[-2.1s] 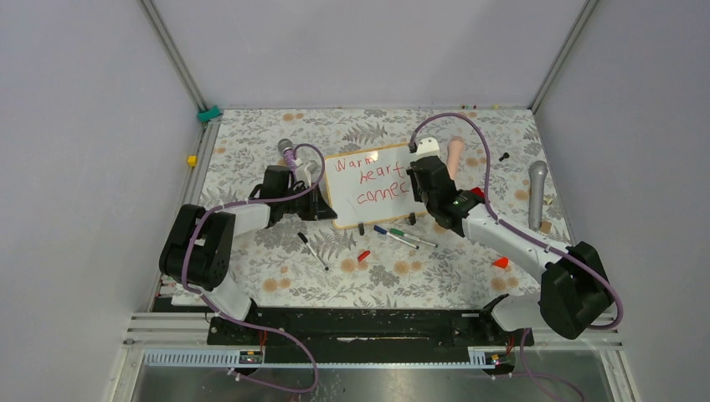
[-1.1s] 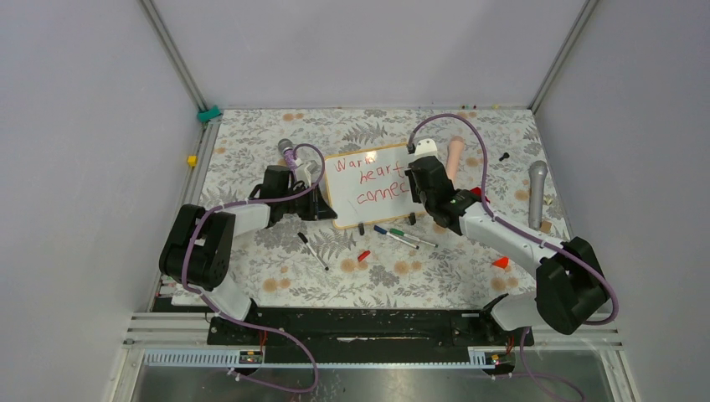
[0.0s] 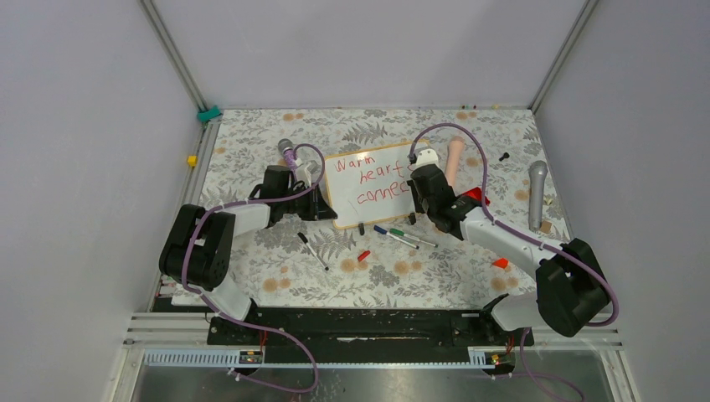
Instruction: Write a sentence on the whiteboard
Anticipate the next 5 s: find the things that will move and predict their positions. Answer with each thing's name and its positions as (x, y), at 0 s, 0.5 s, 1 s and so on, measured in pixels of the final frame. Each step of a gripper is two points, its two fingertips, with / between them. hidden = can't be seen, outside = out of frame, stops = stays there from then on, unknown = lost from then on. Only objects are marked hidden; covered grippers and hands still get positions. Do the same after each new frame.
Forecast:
red marker with white barrel: hidden hidden hidden hidden hidden hidden (447, 221) (443, 225) (432, 233) (421, 241) (409, 248)
robot's left gripper: (335, 215)/(336, 215) (335, 215)/(336, 215) (332, 213)/(335, 213) (301, 207)/(325, 208) (275, 216)/(299, 208) (339, 228)/(364, 242) (360, 255)/(370, 268) (357, 250)/(366, 260) (363, 257)/(363, 257) (356, 253)/(357, 254) (354, 250)/(354, 251)
robot's right gripper: (421, 195)/(423, 194) (423, 194)/(425, 194) (431, 189)/(433, 189) (430, 197)/(433, 197) (439, 209)/(442, 209) (435, 217)/(437, 216) (443, 216)/(445, 216) (445, 218)/(447, 218) (444, 223)/(447, 223) (412, 240)/(414, 239) (394, 250)/(395, 249)

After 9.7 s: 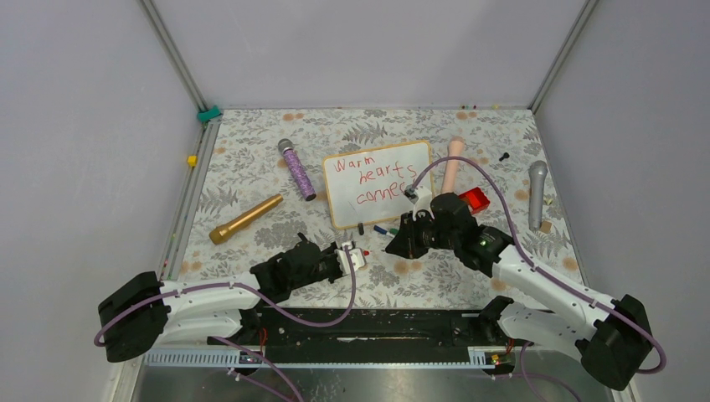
red marker cap: (363, 253) (363, 253) (363, 253) (363, 253) (363, 253) (363, 254) (362, 260) (358, 265) (357, 268) (360, 271) (364, 273)
red marker with white barrel: (401, 248) (397, 247) (398, 247) (398, 247) (397, 247) (393, 248) (387, 254) (379, 258) stops
robot's left gripper: (359, 255)/(359, 256) (359, 256)/(359, 257) (359, 256)/(359, 257) (358, 255)/(359, 256) (358, 255)/(358, 255) (359, 256)/(359, 257) (359, 261)/(359, 261) (356, 266)/(356, 267) (354, 269)/(355, 270) (362, 271)/(363, 272) (366, 273)/(366, 274)
robot's right gripper: (387, 249)/(388, 248) (383, 248)/(385, 247) (384, 246)/(386, 246) (384, 247)/(386, 246) (384, 250)/(386, 249) (383, 250)/(384, 250) (375, 256)/(376, 256) (368, 262)/(370, 262) (365, 265)/(366, 264) (370, 266)/(372, 265) (372, 268)/(374, 267)

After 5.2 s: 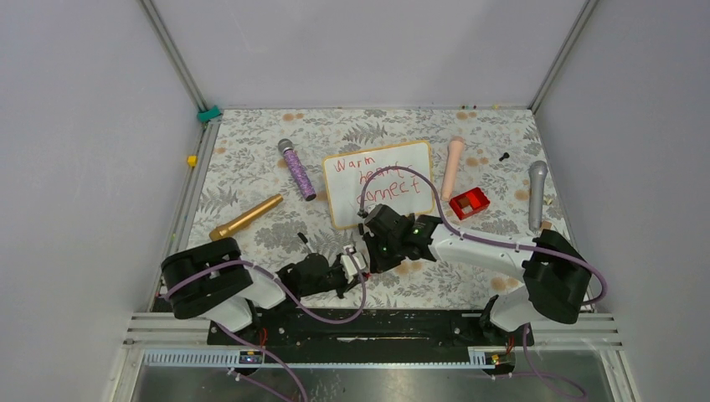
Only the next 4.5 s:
red marker cap: (365, 275) (368, 272) (371, 264) (372, 252) hidden hidden hidden (322, 221) stops
red marker with white barrel: (378, 261) (380, 259) (384, 253) (388, 244) hidden hidden (329, 240) stops
robot's left gripper: (368, 275)/(368, 276) (369, 273)/(370, 274) (372, 259)/(376, 266) (342, 235)/(360, 250) (284, 226)/(315, 221) (272, 230)/(305, 223) (279, 228)/(312, 225) (241, 203)/(273, 191) (240, 205)/(269, 200) (242, 189)/(273, 187)
robot's right gripper: (372, 271)/(374, 270) (372, 269)/(374, 268) (373, 262)/(376, 261) (384, 249)/(386, 248) (338, 225)/(340, 224) (302, 217)/(323, 216) (371, 207)/(394, 203) (461, 188)/(485, 197) (462, 198)/(486, 200) (462, 191)/(491, 194)

